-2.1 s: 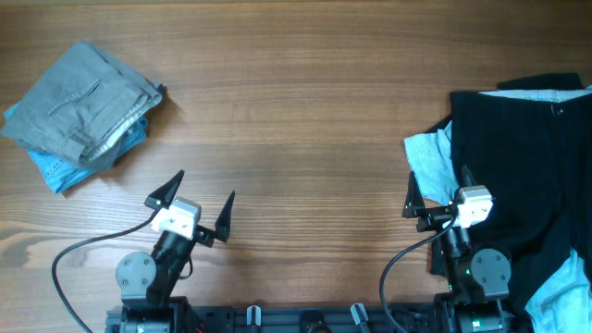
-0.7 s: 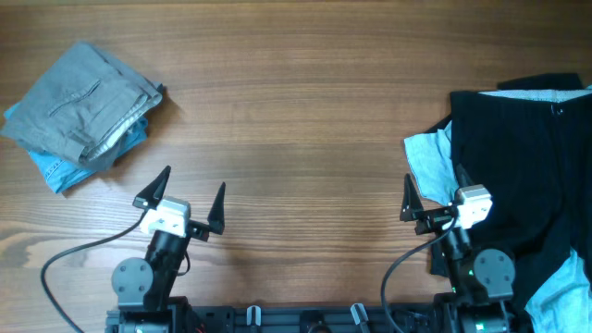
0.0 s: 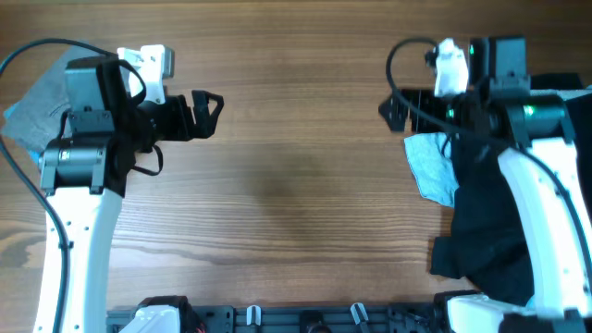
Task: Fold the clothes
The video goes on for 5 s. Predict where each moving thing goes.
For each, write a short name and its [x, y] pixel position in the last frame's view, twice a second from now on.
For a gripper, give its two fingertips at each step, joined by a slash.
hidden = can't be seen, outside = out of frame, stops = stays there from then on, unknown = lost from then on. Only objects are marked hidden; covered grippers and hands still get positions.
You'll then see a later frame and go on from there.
black shorts: [525, 190] [525, 190] [525, 190] [525, 190] [525, 190] [525, 190] [522, 176] [402, 155] [340, 149] [337, 148] [335, 147]
robot's left gripper: [176, 102]/[222, 103] [186, 110]/[229, 111] [186, 110]/[229, 111] [186, 113]/[229, 113] [186, 113]/[229, 113] [186, 113]/[229, 113] [186, 113]/[229, 113] [102, 99]/[157, 94] [115, 83]/[160, 78] [255, 85]/[267, 87] [267, 103]/[267, 103]
robot's right gripper: [382, 104]/[426, 106] [443, 113]/[463, 123] [456, 122]/[456, 122] [482, 101]/[489, 104] [460, 95]/[480, 105] [461, 124]/[461, 124] [479, 112]/[479, 112] [307, 61]/[311, 59] [277, 87]/[322, 71] [427, 27]/[467, 47] [422, 30]/[460, 50]

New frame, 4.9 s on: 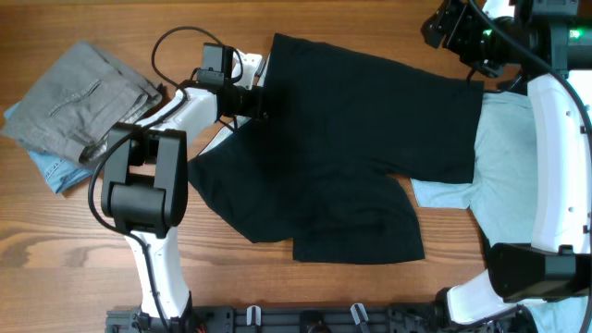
black shorts: [337, 148] [329, 146] [315, 138] [266, 110] [260, 107] [276, 107] [285, 105] [285, 105] [289, 113] [289, 116] [288, 117]
robot's left gripper: [266, 101]/[271, 102] [243, 101]/[243, 101] [283, 110]/[283, 110] [196, 82]/[203, 78] [188, 59]/[214, 51] [190, 120]/[210, 116] [197, 166]/[209, 163] [188, 168]/[204, 163] [194, 193]/[210, 187] [183, 209]/[205, 198] [180, 198]/[207, 185]
robot's right gripper: [422, 29]/[460, 50] [425, 32]/[460, 51] [425, 40]/[460, 58] [399, 94]/[405, 95] [335, 160]/[356, 160] [400, 97]/[417, 101] [337, 128]/[371, 122] [327, 193]/[353, 207] [412, 203]/[420, 207] [393, 198]/[423, 215] [395, 214]/[396, 215]

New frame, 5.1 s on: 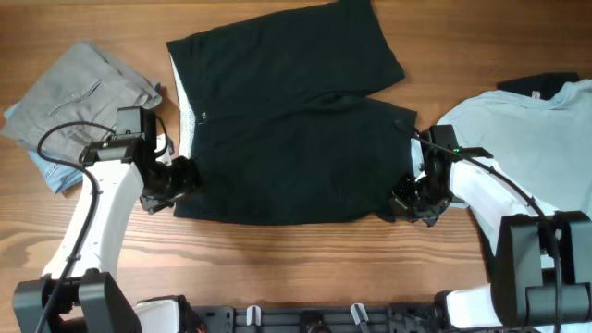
black shorts: [288, 117] [287, 118] [284, 124] [291, 114] [294, 107] [290, 114] [302, 130] [309, 137] stops
robot's left gripper: [174, 200]/[203, 186] [178, 217]/[199, 203] [188, 220]/[188, 219] [184, 221]/[184, 220] [180, 151]/[181, 150] [169, 176]/[199, 152] [209, 190]/[211, 189] [189, 171]/[200, 163] [186, 169]/[204, 155] [189, 167]/[204, 155] [183, 128]/[197, 119]
robot's right gripper: [393, 213]/[394, 213] [389, 211]/[389, 212] [393, 208]/[394, 209] [444, 134]/[445, 135] [371, 13]/[373, 14] [398, 71]/[427, 92] [416, 148]/[425, 152] [401, 87]/[402, 87] [390, 35]/[391, 35] [365, 56]/[371, 58] [379, 60]/[397, 71]

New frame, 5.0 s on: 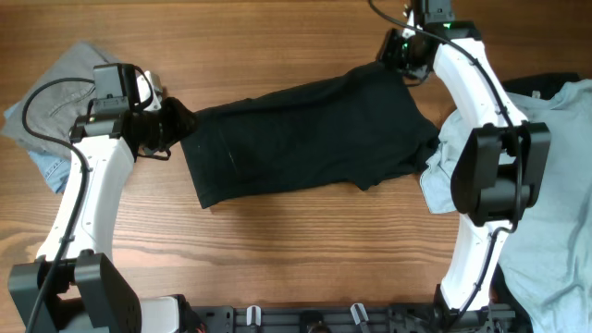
black shorts: [312, 137] [318, 135] [325, 132] [332, 130] [335, 129] [339, 129] [342, 129] [340, 133] [349, 132] [345, 133] [343, 135]
robot's left gripper: [183, 128]/[197, 119] [182, 129]/[199, 118] [189, 123]/[207, 111] [199, 101]/[209, 95] [200, 112]/[216, 101] [207, 100]/[207, 100] [193, 112]/[193, 112] [193, 141]/[193, 141] [208, 131]/[208, 131] [194, 109]/[221, 96] [204, 142]/[230, 129]
robot's right gripper: [378, 57]/[395, 66] [376, 72]/[376, 72] [409, 59]/[410, 59] [411, 58]/[412, 58] [411, 58]/[412, 59] [412, 62]/[412, 62] [470, 67]/[470, 67] [480, 107]/[480, 107] [463, 70]/[464, 70] [428, 41]/[443, 52] [429, 142]/[429, 142]

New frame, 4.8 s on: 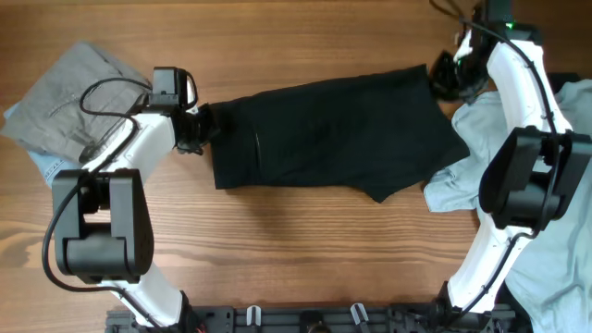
black shorts: [340, 133] [350, 139] [350, 139] [350, 143] [355, 144] [314, 149] [258, 138] [235, 126] [250, 124] [273, 125] [283, 131]
robot's left gripper: [207, 136]/[224, 127] [199, 105]/[212, 96] [250, 173]/[250, 173] [171, 132]/[184, 120] [221, 150]/[249, 141] [234, 166]/[234, 166] [185, 105]/[185, 105] [174, 102]/[175, 102] [173, 95]/[173, 95] [199, 95]/[199, 95] [214, 94]/[214, 94]
robot's right gripper: [431, 95]/[431, 95] [439, 163]/[440, 164] [439, 163]/[440, 164] [402, 144]/[407, 146] [396, 138]/[401, 140] [397, 139]/[399, 140] [398, 131]/[401, 133] [294, 139]/[294, 139] [342, 159]/[342, 159] [350, 156]/[351, 156] [275, 109]/[275, 109]

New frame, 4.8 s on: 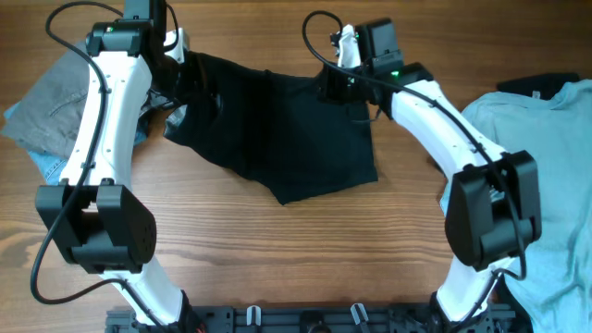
black shorts: [277, 129] [293, 134] [310, 140] [310, 138] [308, 136] [312, 135] [321, 134] [321, 133] [319, 125] [317, 117] [317, 114]
robot's left gripper: [204, 96]/[204, 96] [249, 98]/[250, 98] [298, 126]/[330, 128] [256, 67]/[302, 64] [222, 67]/[269, 60] [218, 77]/[265, 70] [224, 95]/[259, 89] [232, 96]/[260, 93] [291, 168]/[291, 168] [259, 115]/[264, 111] [253, 154]/[276, 135]
robot's right gripper: [306, 87]/[306, 88] [312, 111]/[313, 111] [383, 125]/[384, 126] [353, 121]/[379, 127] [315, 107]/[335, 116] [329, 86]/[329, 86] [374, 95]/[381, 97] [355, 167]/[356, 167] [355, 110]/[360, 111] [361, 120]/[365, 121] [363, 131]/[364, 131]

